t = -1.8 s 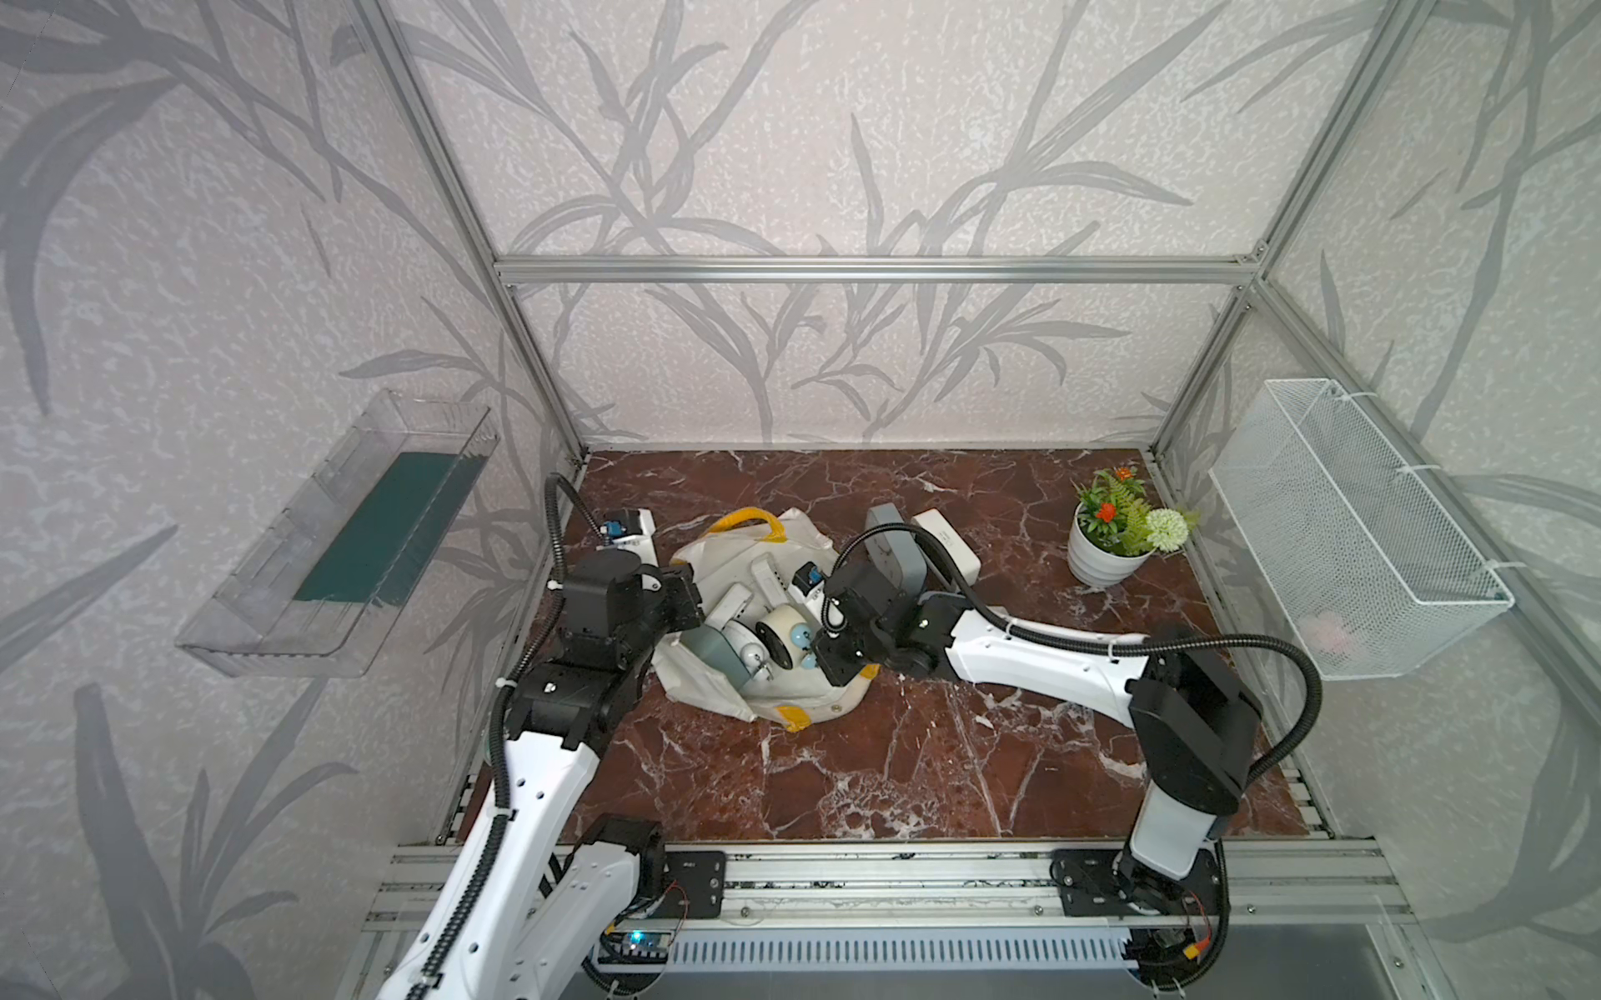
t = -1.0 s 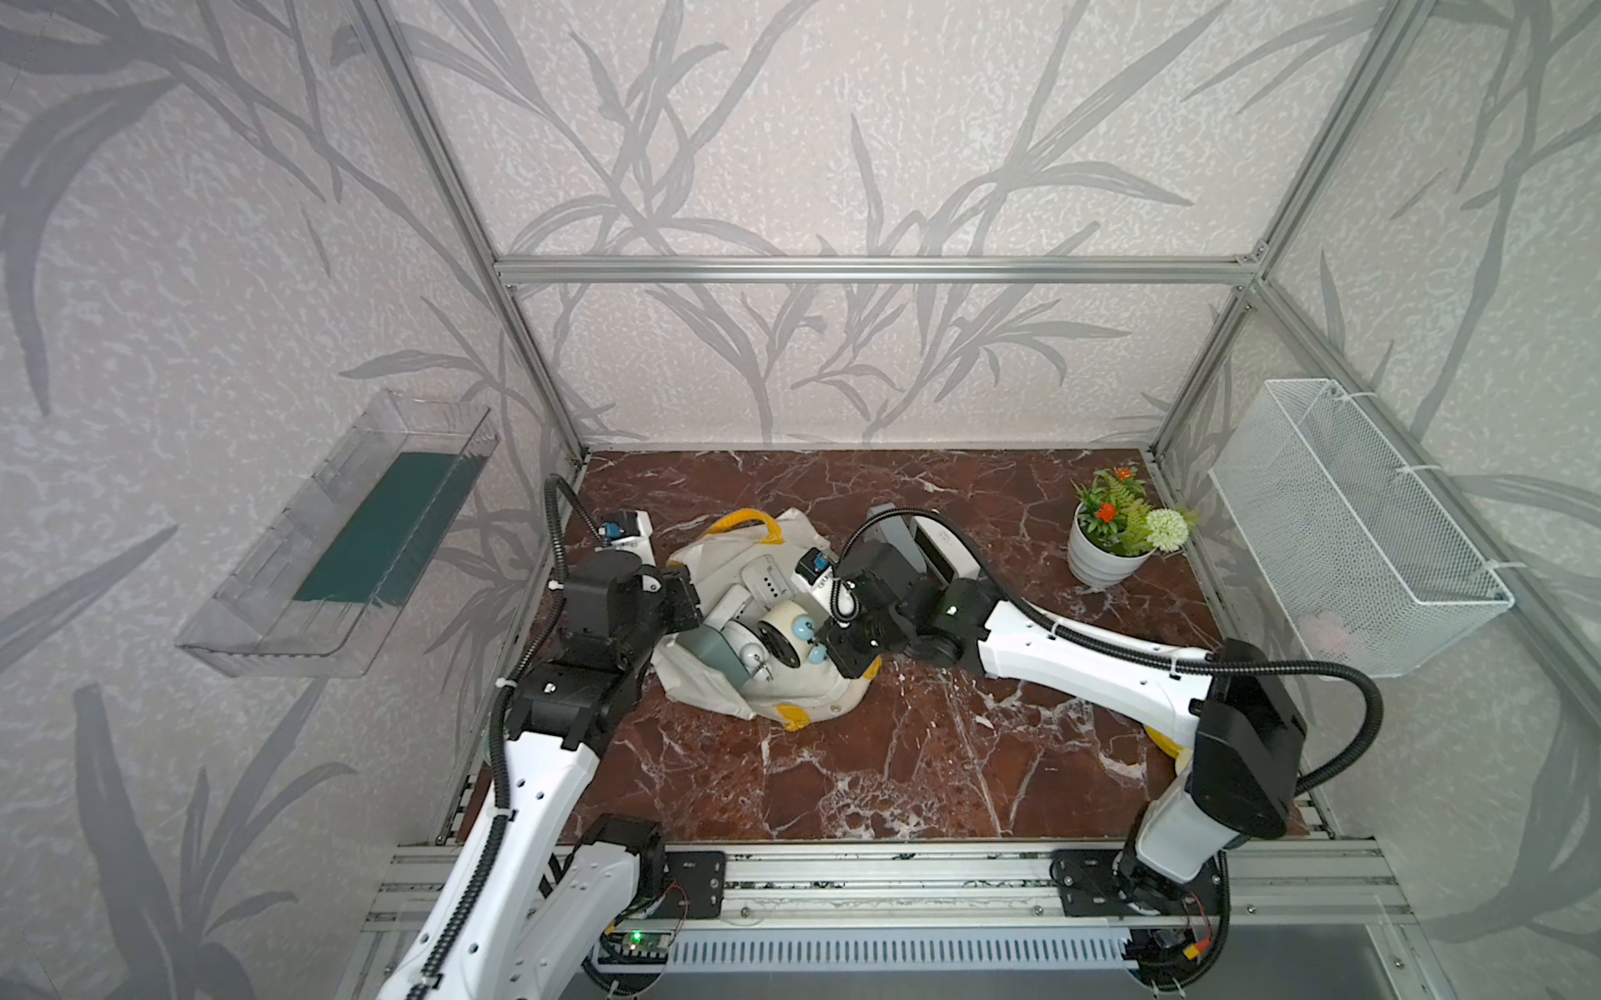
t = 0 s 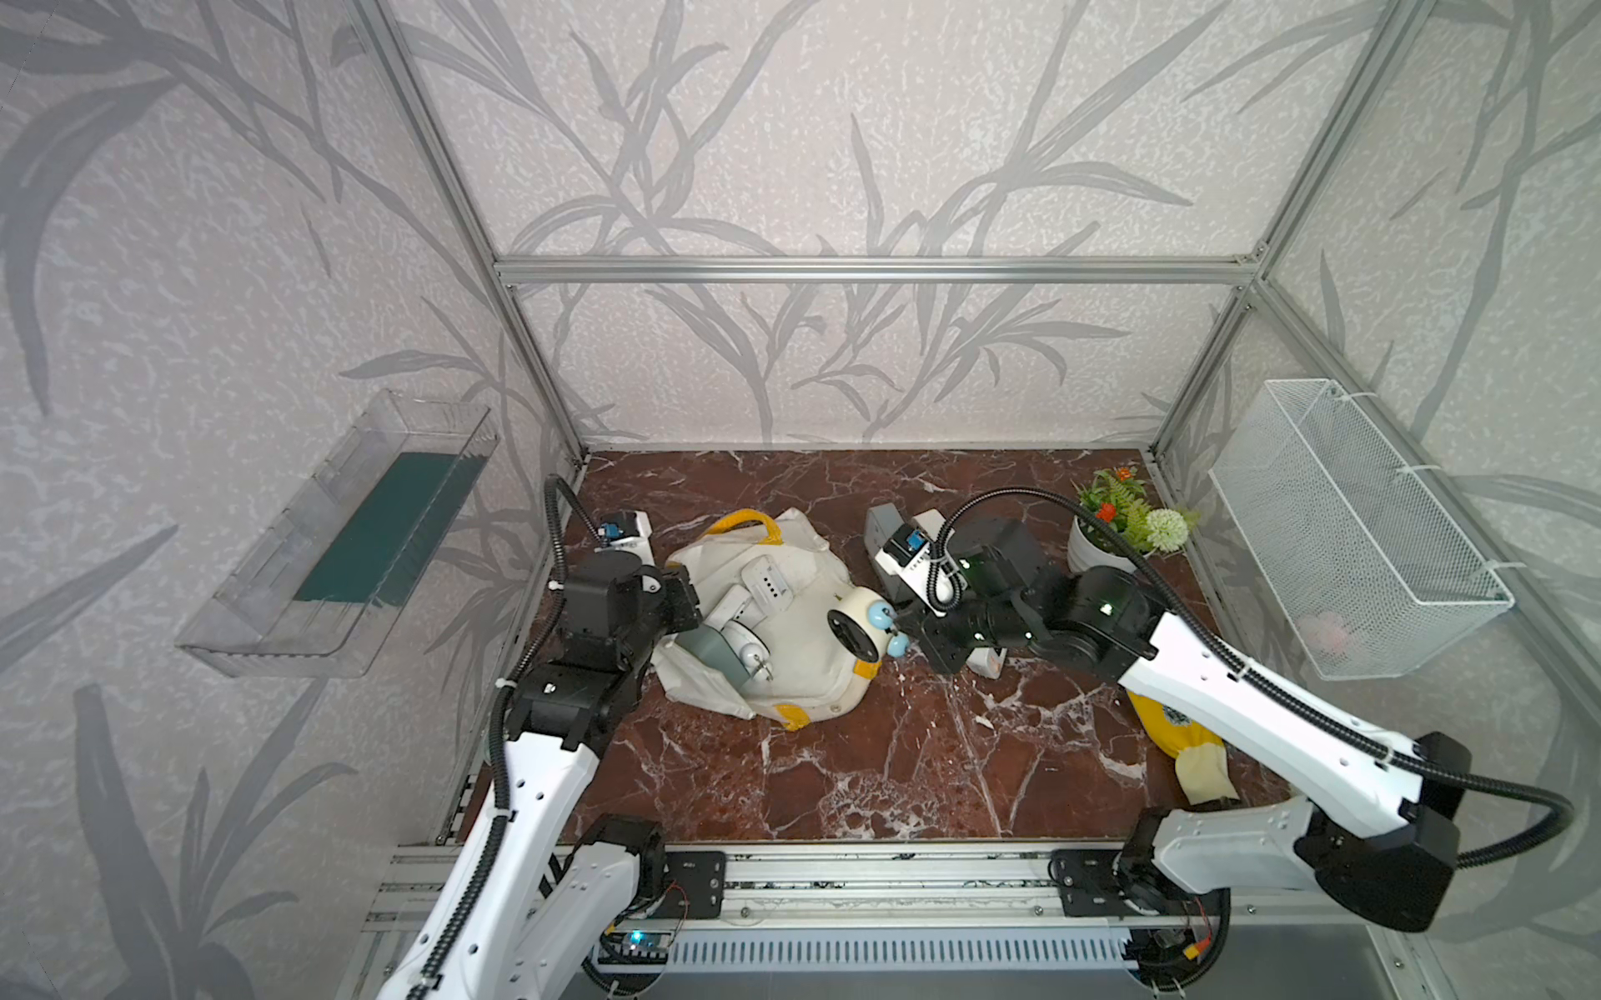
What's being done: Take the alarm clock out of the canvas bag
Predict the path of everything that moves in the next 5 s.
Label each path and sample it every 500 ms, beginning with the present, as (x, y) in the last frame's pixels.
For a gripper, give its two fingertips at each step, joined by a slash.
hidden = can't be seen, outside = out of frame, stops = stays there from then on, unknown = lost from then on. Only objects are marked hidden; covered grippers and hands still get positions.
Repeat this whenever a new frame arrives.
light blue twin-bell alarm clock: (866, 627) (919, 669) (937, 685) (928, 682) (921, 680) (931, 679) (933, 676) (943, 672) (951, 669) stops
robot's right gripper: (896, 625)/(898, 623) (946, 668)/(947, 667) (957, 681)/(959, 679) (937, 670)/(938, 668) (922, 664)/(924, 662) (909, 681)/(912, 677) (915, 677)/(919, 673) (923, 678)/(934, 668) (928, 683)/(949, 664) stops

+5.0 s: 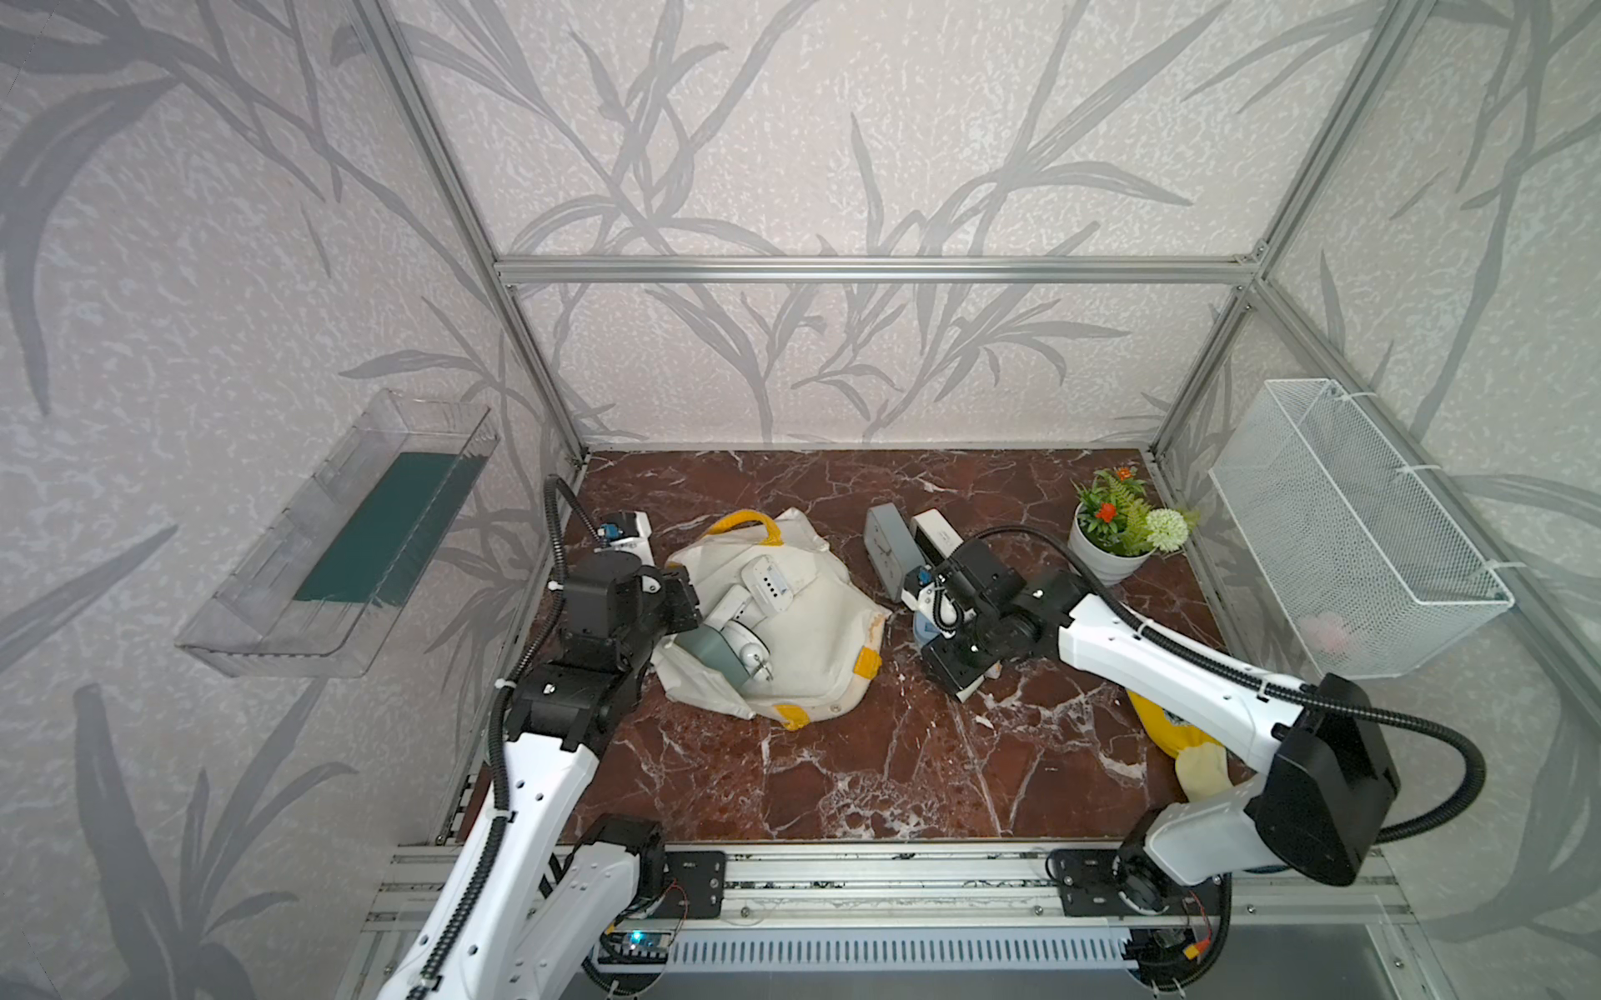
robot's left gripper: (678, 571)/(680, 571) (678, 572)/(680, 571) (678, 572)/(680, 571) (678, 572)/(681, 571) (681, 571)/(683, 571) (687, 572)/(689, 572) (693, 574)/(695, 574) (702, 577)/(705, 577) stops
robot's right gripper: (925, 676)/(948, 658) (924, 675)/(955, 650) (924, 649)/(958, 625) (885, 634)/(921, 605) (812, 688)/(843, 654) (771, 669)/(799, 641) (771, 637)/(801, 612) (757, 620)/(793, 592) (754, 619)/(788, 596) (769, 610)/(783, 599) (770, 603)/(784, 592)

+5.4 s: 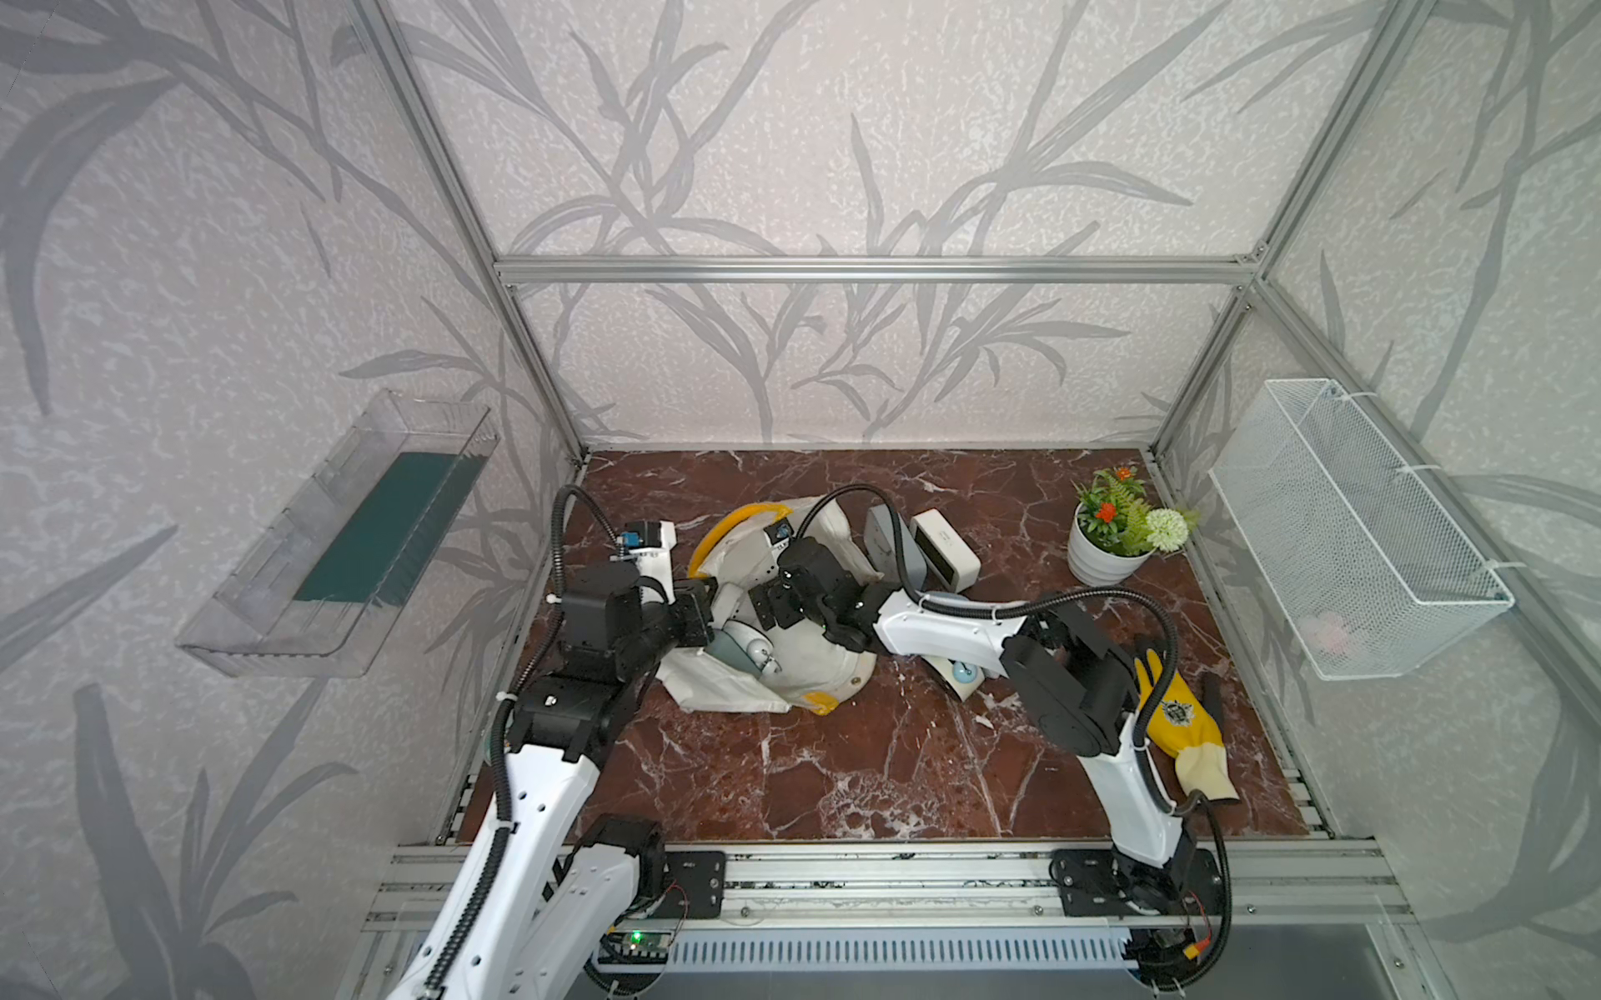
robot's right gripper: (752, 590)/(802, 564) (749, 585)/(797, 588) (736, 571)/(778, 588) (746, 574)/(768, 584) (784, 594)/(802, 602) (796, 612)/(813, 619) (747, 690)/(769, 695) (762, 652)/(799, 659) (778, 613)/(816, 629) (765, 603)/(800, 619) (763, 614)/(796, 626)

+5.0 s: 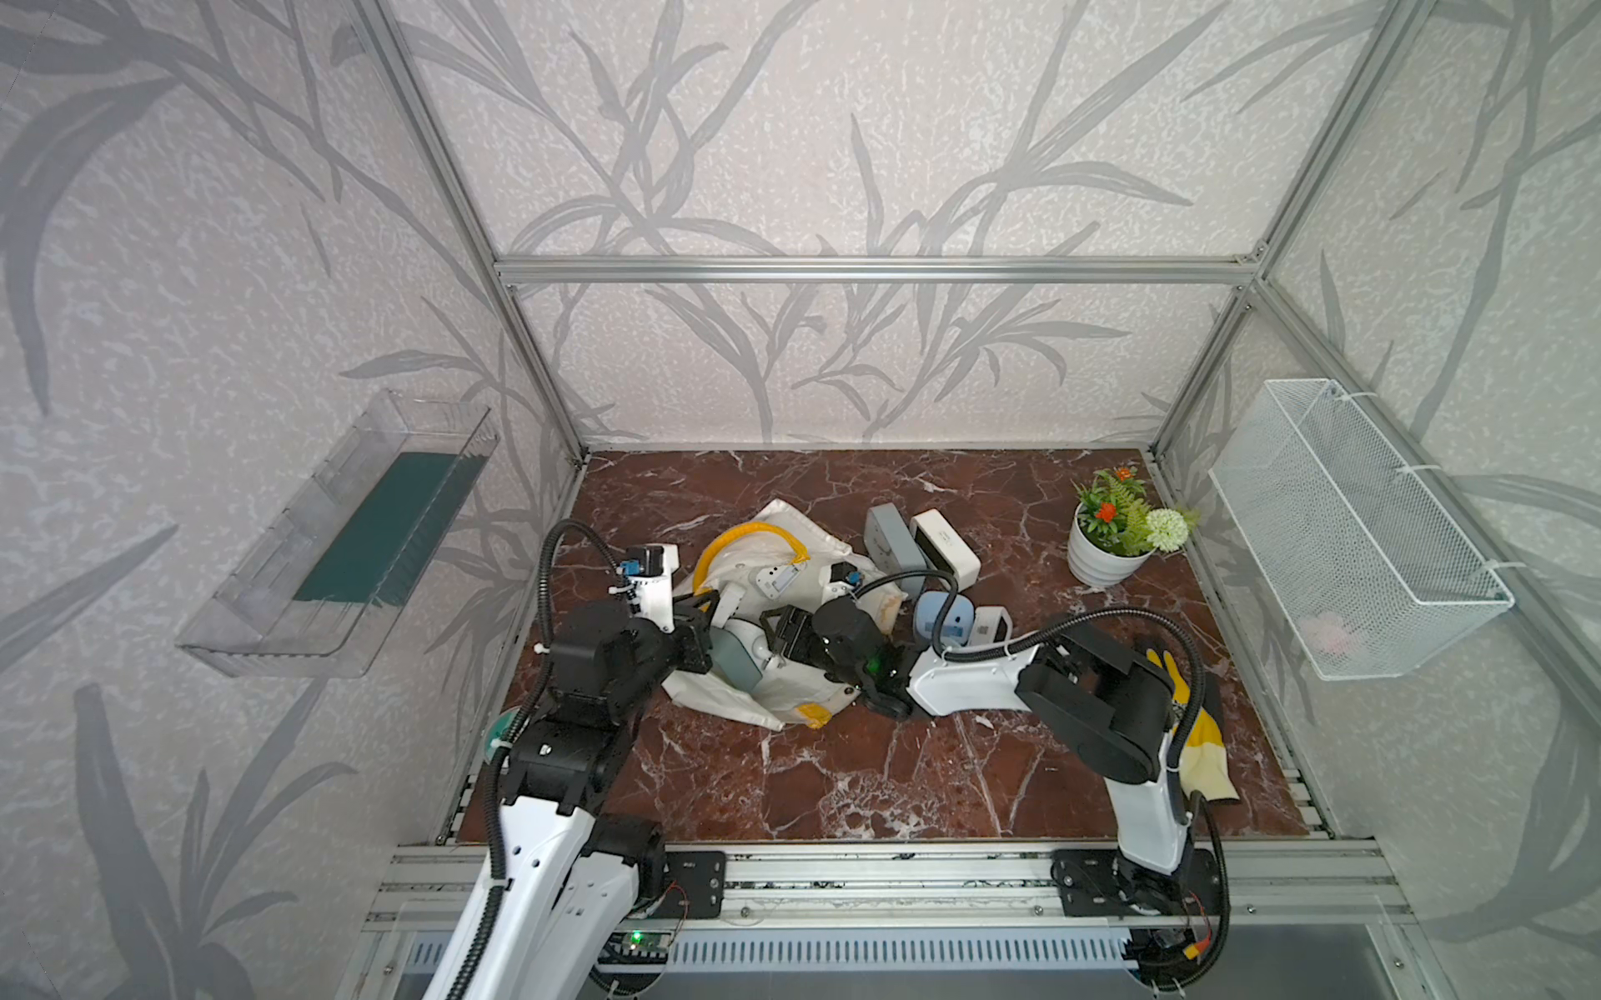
robot's right gripper: (763, 614)/(796, 626) (772, 637)/(799, 640) (771, 649)/(799, 642) (770, 660)/(794, 643) (758, 680)/(778, 658) (755, 680)/(768, 664) (753, 669)/(762, 659) (771, 669)/(772, 667) (784, 672)/(785, 670) (799, 677)/(800, 675) (809, 665)/(811, 662)

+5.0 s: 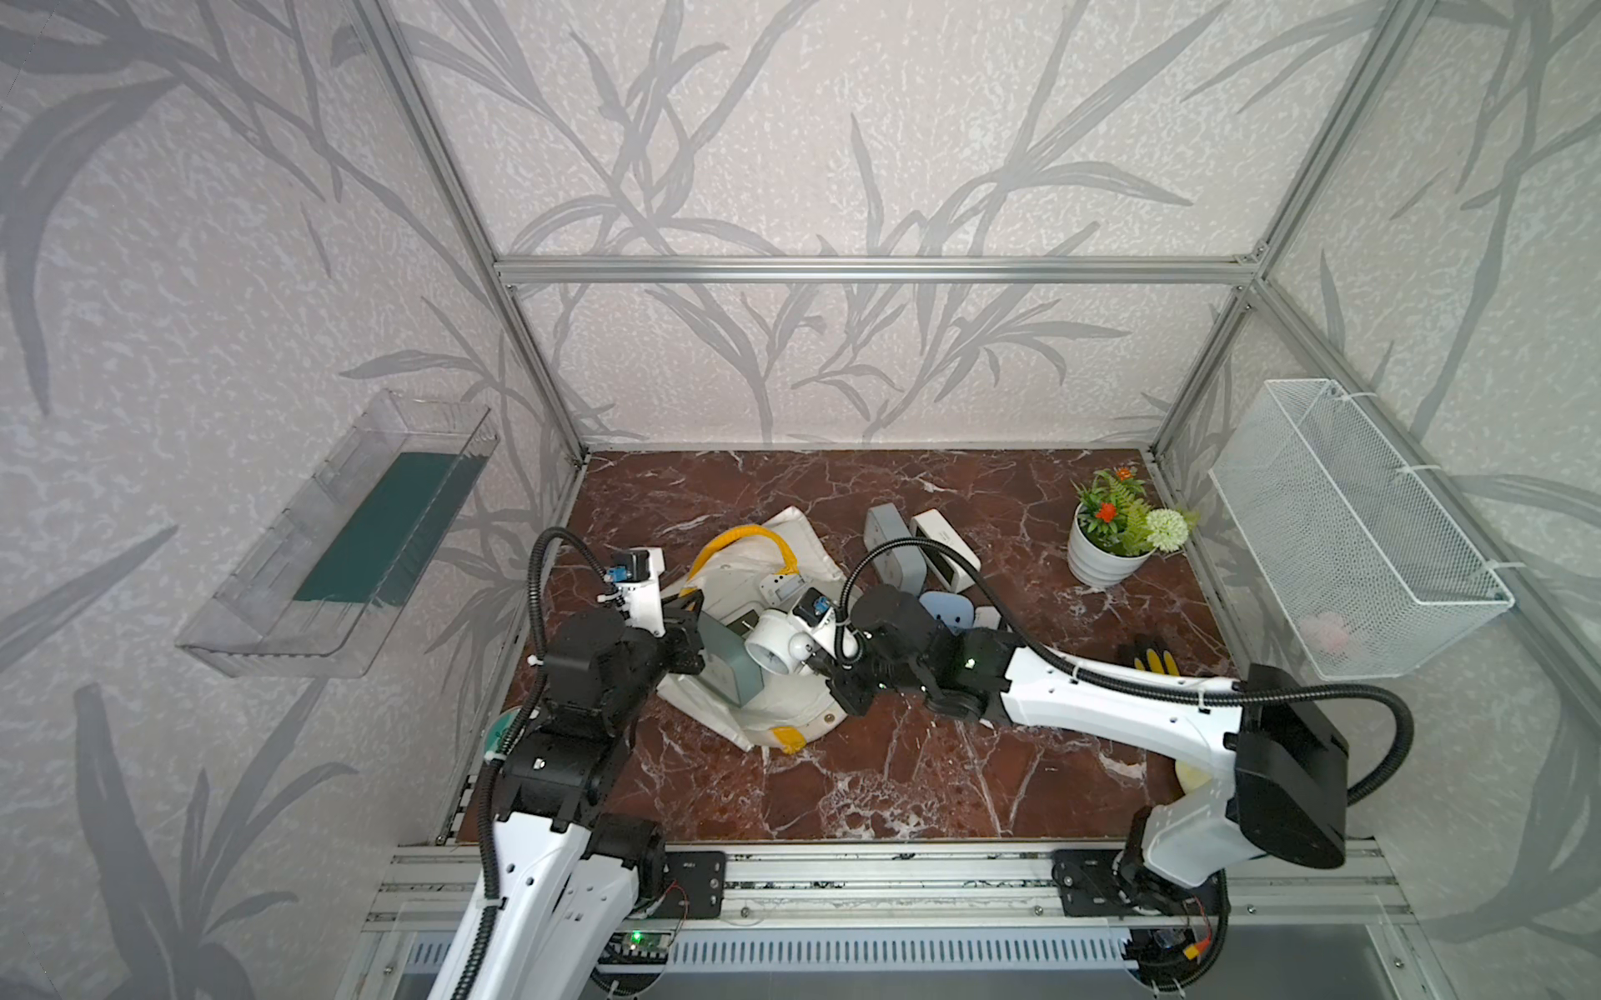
cream canvas bag with yellow handles: (765, 630) (765, 630) (764, 630) (761, 630) (748, 629) (735, 628) stops
white round alarm clock: (780, 642) (833, 637) (886, 632) (924, 625) (905, 614) (885, 602) (869, 596) stops
small white digital clock: (780, 587) (775, 589) (770, 591) (762, 592) (745, 592) (728, 592) stops
robot's left gripper: (695, 593)/(697, 593) (690, 592)/(693, 592) (685, 594)/(688, 594) (667, 600)/(670, 600) (648, 606)/(652, 606) (644, 607)/(647, 607) (635, 612)/(638, 611) (645, 611)/(648, 611) stops
robot's right gripper: (809, 665)/(811, 662) (855, 638)/(857, 636) (929, 633)/(931, 631) (951, 654)/(953, 653) (911, 639)/(914, 638) (895, 621)/(897, 620) (885, 615)/(887, 614) (878, 618)/(880, 617) (874, 619)/(898, 612) (885, 604)/(918, 596) (811, 664)/(841, 645)

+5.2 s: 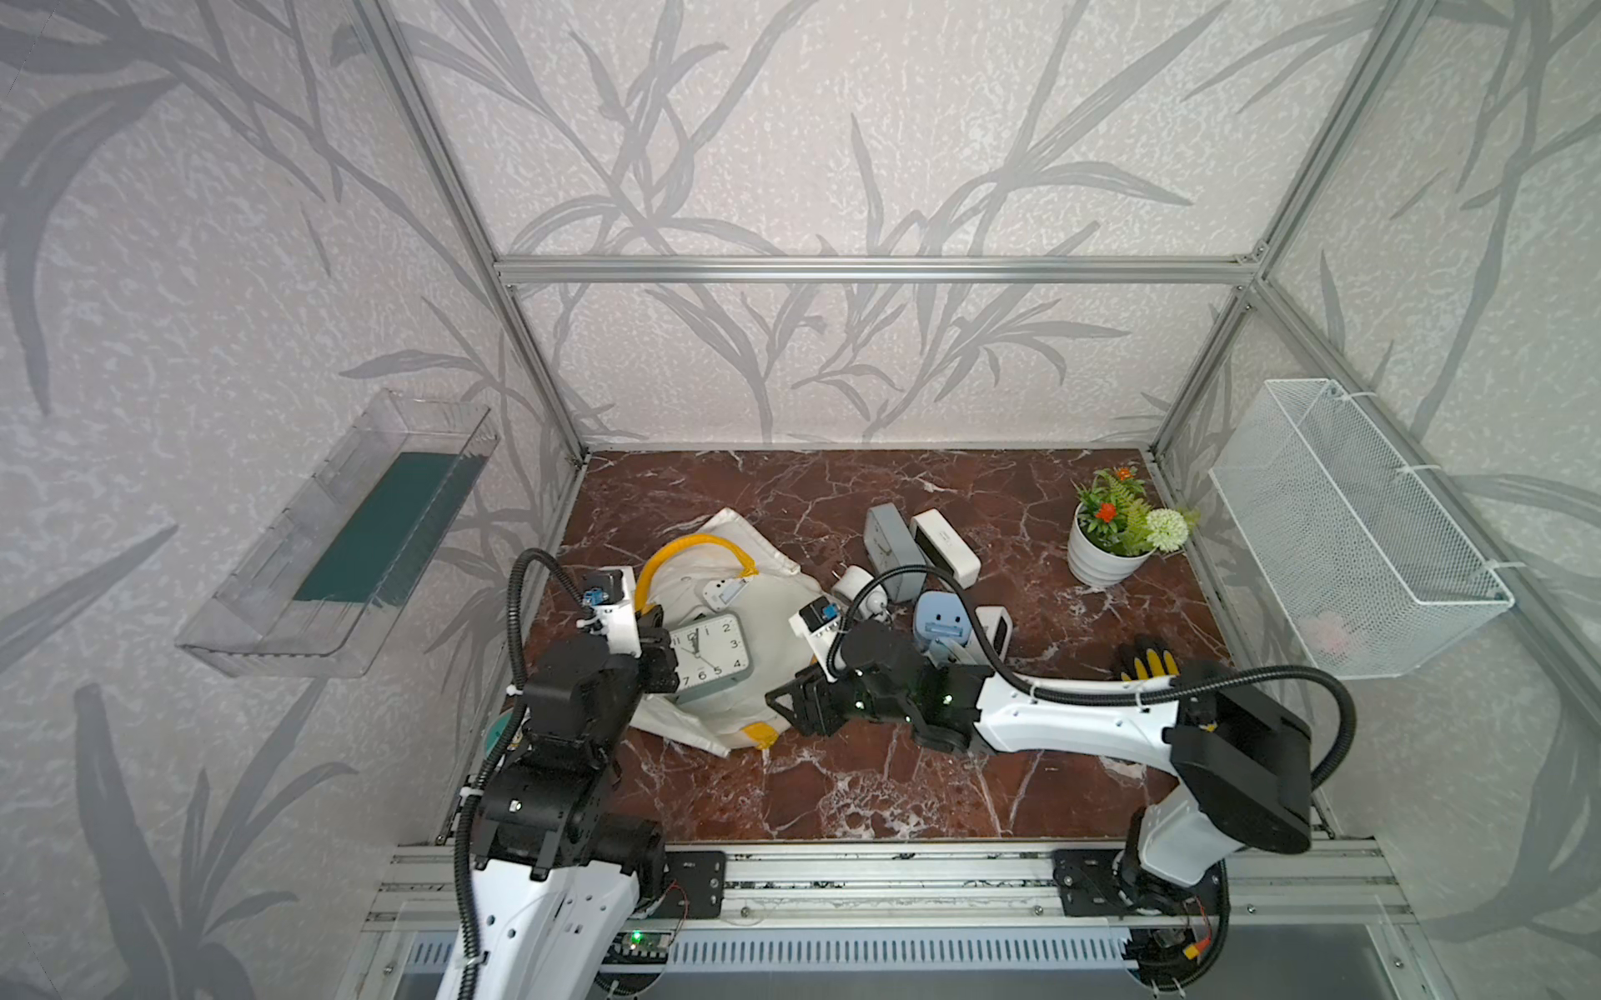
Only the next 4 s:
cream canvas bag with yellow handles: (728, 632) (737, 628) (743, 626) (750, 624) stops
grey-green square clock: (705, 652) (712, 648) (720, 646) (730, 643) (741, 640) (748, 644) (746, 635) (737, 627) (731, 635)
small white digital clock: (720, 592) (733, 587) (745, 582) (755, 580) (761, 580) (772, 582) (760, 577) stops
robot's left gripper: (658, 609)/(661, 609) (665, 601)/(668, 601) (673, 593)/(676, 593) (686, 588)/(688, 588) (694, 588)/(697, 588) stops
robot's right gripper: (768, 698)/(796, 678) (733, 690)/(768, 679) (738, 679)/(772, 674) (735, 668)/(772, 660) (750, 641)/(792, 636) (770, 630)/(812, 624) (762, 620)/(806, 616) (749, 629)/(781, 632) (733, 653)/(758, 655)

